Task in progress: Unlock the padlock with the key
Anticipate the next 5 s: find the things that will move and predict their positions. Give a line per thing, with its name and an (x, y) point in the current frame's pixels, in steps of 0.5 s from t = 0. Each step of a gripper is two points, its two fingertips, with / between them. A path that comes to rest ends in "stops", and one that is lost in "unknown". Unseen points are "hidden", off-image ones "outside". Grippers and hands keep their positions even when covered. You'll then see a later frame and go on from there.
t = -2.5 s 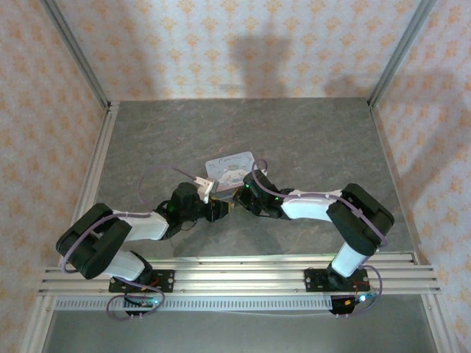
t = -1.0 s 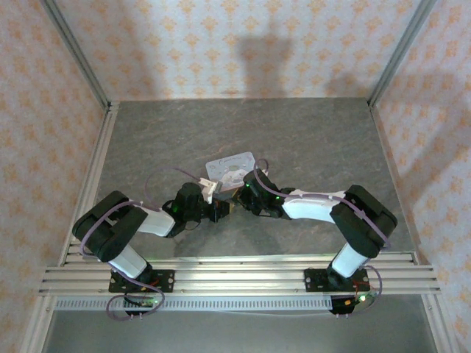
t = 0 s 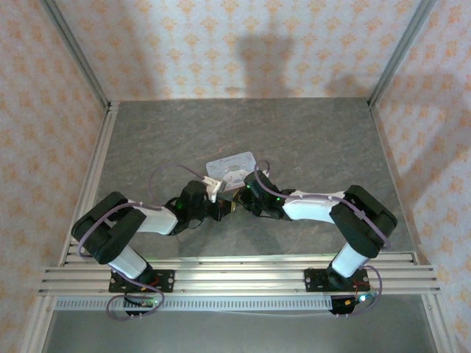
robot's left gripper: (233, 204)/(233, 204) (231, 205)/(231, 205) (230, 207)/(230, 207) (226, 210)/(226, 210) (224, 207)/(224, 207) (224, 208)/(224, 208) (222, 208)/(222, 208) (222, 209)/(222, 209) (221, 208)/(226, 211) (213, 203)/(223, 208) (207, 204)/(217, 208)
robot's right gripper: (237, 197)/(239, 198) (235, 197)/(236, 199) (234, 198)/(238, 201) (235, 194)/(245, 200) (232, 197)/(241, 202) (228, 201)/(236, 206) (228, 201)/(229, 202) (228, 201)/(228, 201) (229, 201)/(229, 201) (238, 201)/(238, 201) (244, 200)/(244, 200)

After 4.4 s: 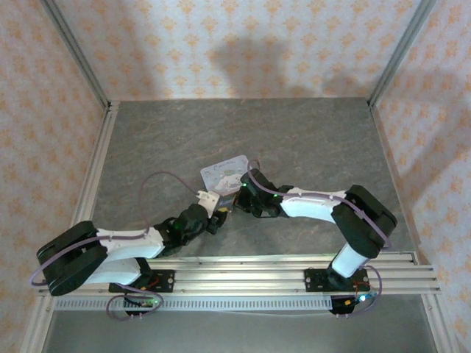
light blue cartoon tin box: (227, 182) (230, 182) (232, 183) (235, 184) (239, 184) (246, 182) (240, 182) (235, 182) (231, 181) (228, 180) (228, 178)
small blue padlock: (230, 207) (237, 206) (243, 206) (247, 206) (252, 205) (261, 199) (255, 204) (246, 205) (238, 205) (231, 204) (230, 203)
small silver key: (230, 211) (236, 211) (241, 210) (245, 210) (249, 210) (260, 204) (254, 209) (246, 210) (238, 209) (232, 209) (232, 207)
robot's left gripper: (215, 203)/(225, 209) (206, 202)/(216, 207) (215, 204)/(224, 207) (212, 202)/(221, 204) (215, 198)/(224, 200) (224, 194)/(232, 197) (227, 198)/(234, 201) (220, 202)/(224, 204) (226, 207)/(234, 211) (223, 204)/(231, 208) (227, 199)/(232, 202)
robot's right gripper: (236, 202)/(236, 202) (243, 200)/(243, 200) (248, 201)/(248, 201) (248, 200)/(248, 200) (253, 200)/(254, 200) (264, 193)/(264, 193) (260, 200)/(260, 201) (240, 201)/(241, 201) (239, 202)/(239, 202) (233, 200)/(233, 200) (232, 199)/(233, 199)

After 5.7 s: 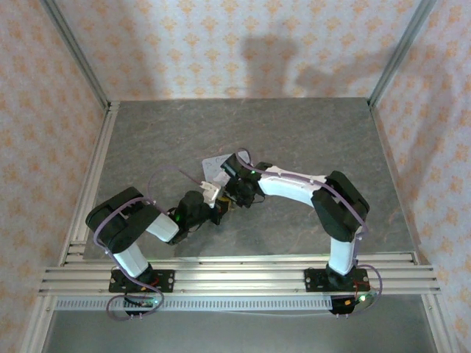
light blue cartoon tin box: (228, 176) (228, 176) (228, 177) (224, 176) (220, 175) (221, 176) (219, 176) (215, 176) stops
small silver key: (231, 206) (230, 205) (230, 206) (228, 207) (222, 206) (222, 207) (223, 205) (222, 204) (221, 202) stops
robot's left gripper: (229, 201)/(229, 201) (227, 202)/(227, 202) (227, 202)/(227, 202) (228, 202)/(228, 203) (225, 206)/(225, 206) (202, 196)/(210, 199) (205, 200)/(212, 201) (213, 203)/(219, 203) (216, 202)/(220, 200) (217, 199)/(221, 198) (218, 197)/(220, 197)
robot's right gripper: (229, 197)/(234, 200) (231, 193)/(241, 198) (230, 193)/(240, 199) (226, 195)/(235, 200) (225, 194)/(227, 195) (226, 196)/(227, 196) (227, 195)/(228, 195) (223, 194)/(224, 194) stops

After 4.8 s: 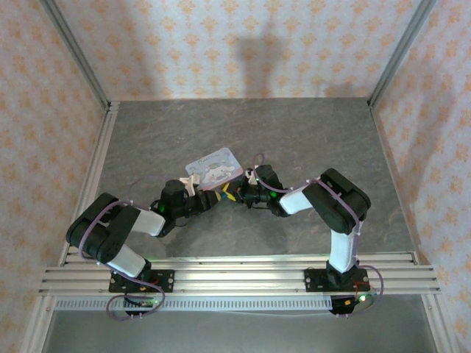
small blue padlock: (222, 195) (222, 194) (221, 196) (218, 198) (216, 200) (216, 201) (216, 202) (216, 201) (217, 201) (219, 201) (222, 199)
small silver key: (221, 199) (220, 198) hidden hidden hidden hidden (214, 207) (214, 207) (215, 207) (217, 205) (220, 203)
robot's left gripper: (218, 198)/(220, 197) (219, 196)/(219, 196) (218, 199)/(218, 199) (217, 203)/(217, 203) (216, 202)/(216, 202) (212, 206)/(212, 206) (210, 204)/(210, 204) (212, 204)/(212, 204) (212, 204)/(212, 204) (214, 202)/(214, 202) (219, 199)/(219, 199)
robot's right gripper: (224, 191)/(224, 191) (224, 190)/(224, 190) (222, 193)/(223, 193) (220, 194)/(222, 198) (219, 195)/(221, 199) (223, 186)/(230, 195) (228, 194)/(237, 202) (241, 177)/(251, 183) (250, 178)/(260, 184) (249, 185)/(259, 191) (247, 187)/(256, 193)

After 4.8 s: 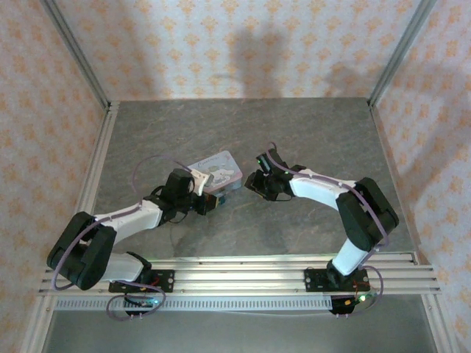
light blue cartoon tin box: (215, 175) (216, 174) (216, 174) (216, 173) (216, 173) (221, 173) (223, 173) stops
small blue padlock: (222, 199) (223, 198) (224, 197) (223, 196) (222, 196) (230, 192) (243, 186) (256, 181) (277, 191) (280, 196) (280, 198)
small silver key: (219, 204) (220, 203) (222, 201) (222, 200) (222, 200) (229, 197) (242, 191) (256, 185) (276, 195) (276, 202) (275, 204)
robot's left gripper: (217, 200)/(217, 200) (219, 199)/(219, 199) (220, 198)/(220, 198) (220, 198)/(220, 198) (220, 198)/(220, 198) (211, 195)/(217, 197) (203, 197)/(209, 199) (202, 197)/(209, 199) (185, 186)/(200, 187) (171, 188)/(193, 189) (164, 190)/(187, 191)
robot's right gripper: (249, 186)/(258, 192) (234, 195)/(243, 201) (228, 191)/(234, 199) (223, 192)/(228, 201) (225, 194)/(226, 197) (232, 191)/(233, 193) (244, 186)/(246, 188) (263, 176)/(264, 178) (281, 183)/(283, 183) (280, 194)/(285, 194) (276, 187)/(288, 188)

